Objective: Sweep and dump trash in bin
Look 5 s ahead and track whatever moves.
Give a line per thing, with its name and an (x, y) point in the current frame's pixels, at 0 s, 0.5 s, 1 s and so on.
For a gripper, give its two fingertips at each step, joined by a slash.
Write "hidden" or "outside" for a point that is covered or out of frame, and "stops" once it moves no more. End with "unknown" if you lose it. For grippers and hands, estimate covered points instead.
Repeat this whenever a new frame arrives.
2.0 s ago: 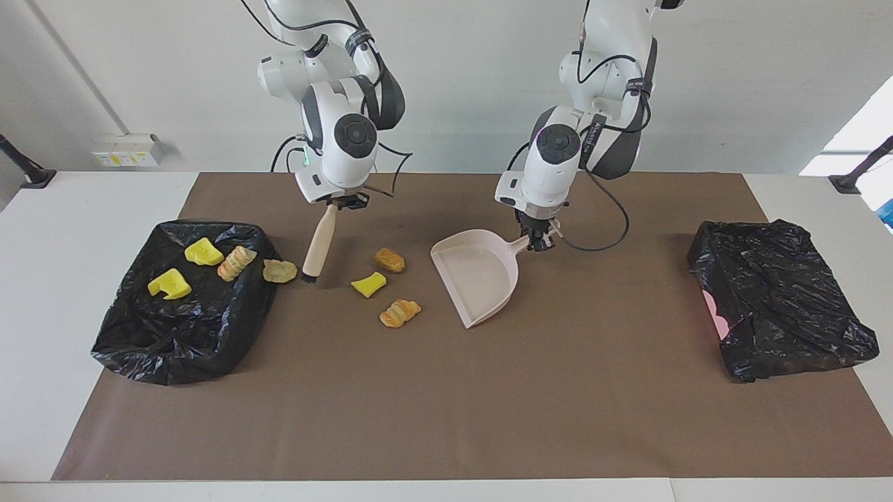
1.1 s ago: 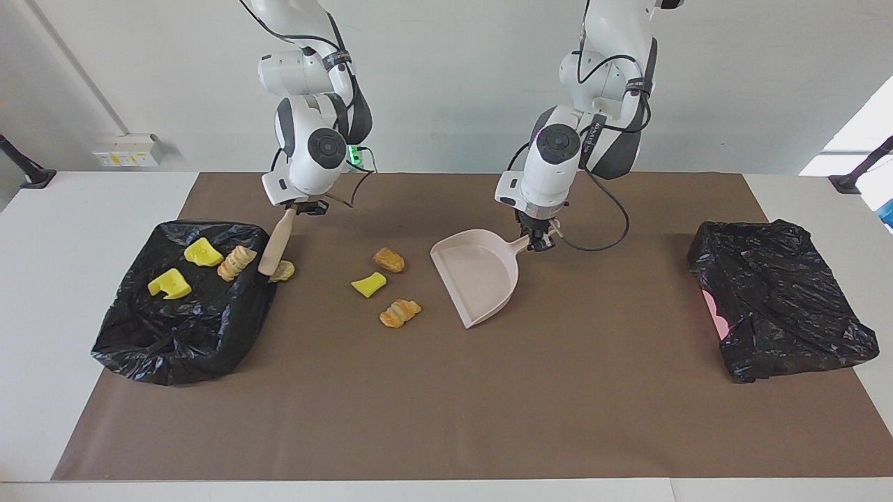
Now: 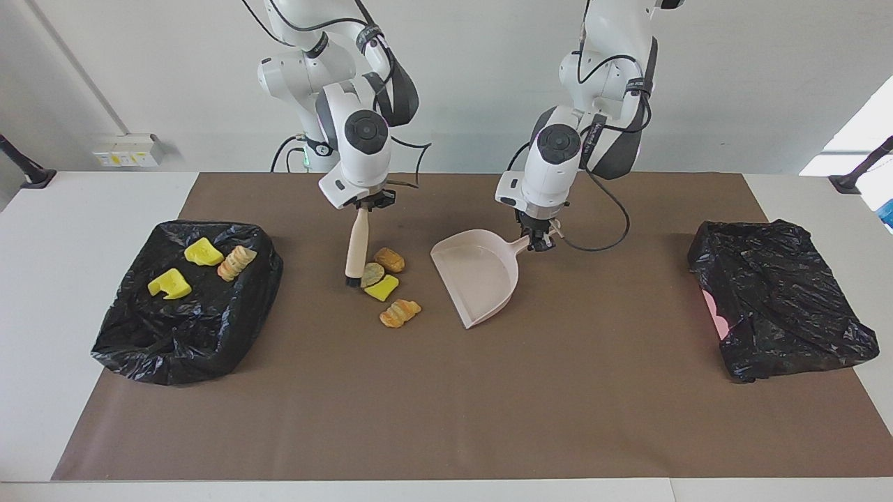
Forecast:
wooden-handled brush: (357, 245) (350, 245) (370, 249) (428, 247) (427, 238) (393, 259) (384, 289) (440, 271) (443, 261) (397, 235) (391, 228)
pale beige bread piece: (371, 273) (367, 271) (386, 269) (455, 265) (469, 262) (466, 262) (464, 262) (465, 260) (467, 260) (465, 254) (462, 252)
brown bread roll: (389, 259) (389, 259) (400, 251) (413, 257) (417, 261) (418, 261) (416, 261) stops
yellow sponge piece: (381, 287) (381, 287) (381, 287) (427, 295) (435, 291) (433, 289) (440, 287) (474, 277) (487, 275) (482, 271) (479, 268)
striped orange croissant: (399, 312) (399, 312) (399, 312) (405, 319) (407, 321) (407, 321) (418, 318) (467, 305) (480, 302) (472, 296) (469, 293)
robot's right gripper: (359, 207)/(369, 208) (355, 208)/(365, 210) (376, 216)/(386, 218) (428, 219)/(437, 219) (426, 201)/(436, 200) (372, 217)/(383, 217) (364, 258)/(374, 257) (426, 237)/(435, 234) (427, 226)/(436, 223) (395, 197)/(405, 198) (384, 197)/(393, 198)

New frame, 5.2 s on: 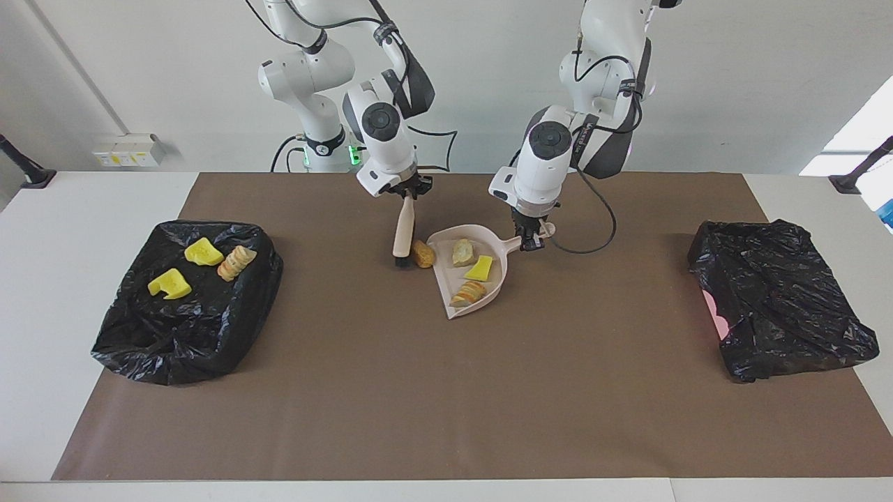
wooden-handled brush: (405, 227) (431, 225) (444, 222) (433, 215) (456, 210) (480, 210) (487, 210) stops
pale pink dustpan: (470, 265) (472, 267) (478, 272) (516, 294) (593, 288) (696, 270) (797, 258) (835, 258) stops
pale beige bread piece: (462, 252) (475, 252) (487, 255) (515, 273) (583, 264) (674, 248) (767, 237) (817, 238) (807, 241) (781, 243) (768, 246)
brown bread roll: (421, 254) (448, 258) (471, 265) (505, 287) (578, 283) (676, 270) (774, 260) (818, 258) (797, 258) (756, 271) (742, 279)
yellow sponge piece: (479, 268) (484, 271) (494, 276) (534, 292) (611, 281) (709, 261) (807, 248) (857, 253) (847, 254) (819, 254) (793, 258)
striped orange croissant: (469, 293) (474, 294) (485, 300) (533, 322) (619, 315) (726, 297) (830, 284) (873, 288) (854, 287) (823, 285) (786, 285)
robot's left gripper: (518, 239)/(523, 249) (518, 238)/(523, 249) (521, 235)/(528, 244) (547, 246)/(557, 254) (603, 224)/(616, 230) (689, 204)/(705, 208) (791, 187)/(807, 190) (851, 194)/(869, 198) (868, 197)/(886, 203) (878, 194)/outside (892, 199)/outside
robot's right gripper: (404, 196)/(413, 197) (447, 195)/(457, 194) (439, 187)/(448, 185) (424, 181)/(434, 180) (448, 177)/(457, 177) (473, 186)/(482, 186) (472, 182)/(494, 181) (448, 170)/(485, 167) (398, 174)/(440, 168) (306, 180)/(354, 176) (231, 191)/(280, 191)

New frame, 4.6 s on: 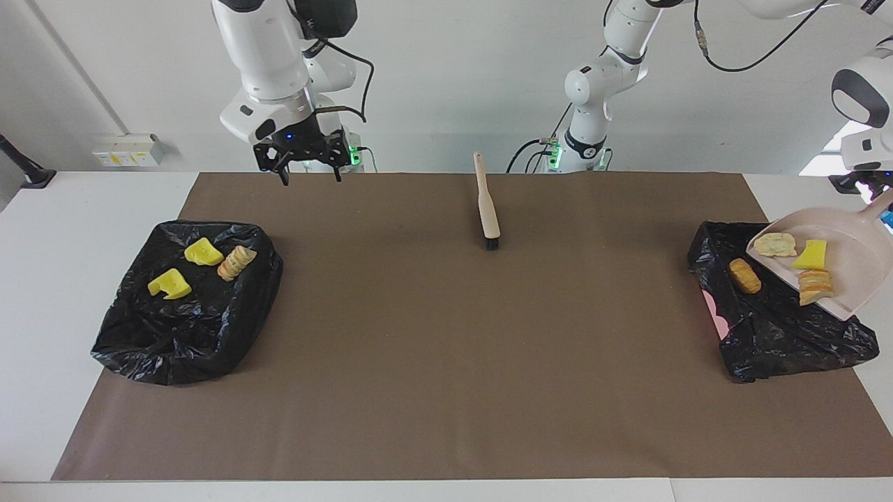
pale pink dustpan: (829, 257) (835, 259) (842, 262) (838, 260) (794, 262) (734, 258) (635, 273) (534, 293) (479, 310) (471, 316) (475, 317)
pale beige bread piece: (774, 244) (765, 246) (760, 249) (752, 243) hidden hidden (746, 240) stops
yellow sponge piece: (811, 255) (787, 259) (773, 262) (774, 267) hidden (783, 272) stops
striped orange croissant: (815, 286) (776, 285) (760, 284) (760, 284) hidden hidden (760, 284) stops
robot's left gripper: (878, 197)/outside outside outside outside (874, 206)/(887, 218) (777, 191)/(794, 199) (661, 204)/(677, 210) (532, 230)/(545, 234) (484, 254)/(497, 257) (480, 260)/(492, 263) (479, 262)/(491, 265)
robot's right gripper: (289, 182)/(337, 179) (215, 195)/(265, 196) (168, 188)/(219, 192) (168, 175)/(216, 182) (173, 172)/(221, 179) stops

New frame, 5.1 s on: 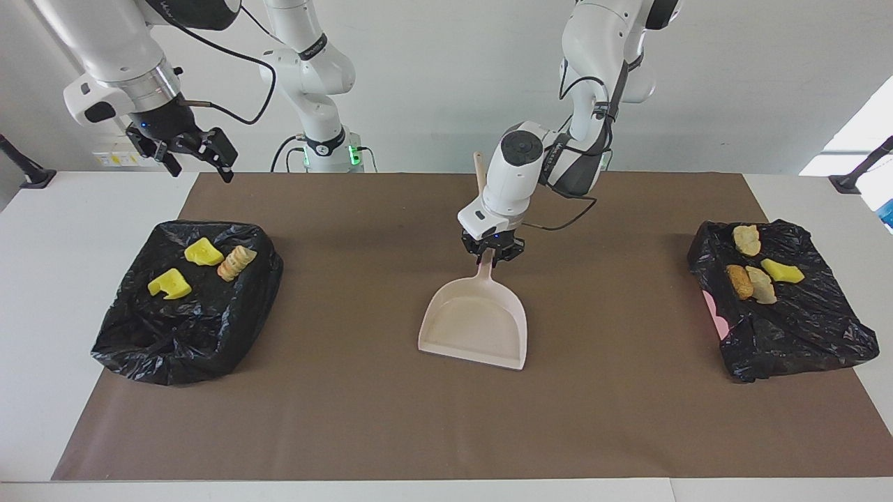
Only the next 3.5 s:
robot's left gripper: (478, 262)/(491, 265) (481, 265)/(516, 269) (558, 254)/(599, 254) (613, 232)/(657, 232) (669, 218)/(715, 219) (672, 201)/(720, 202) (669, 181)/(719, 182) (673, 183)/(723, 182)

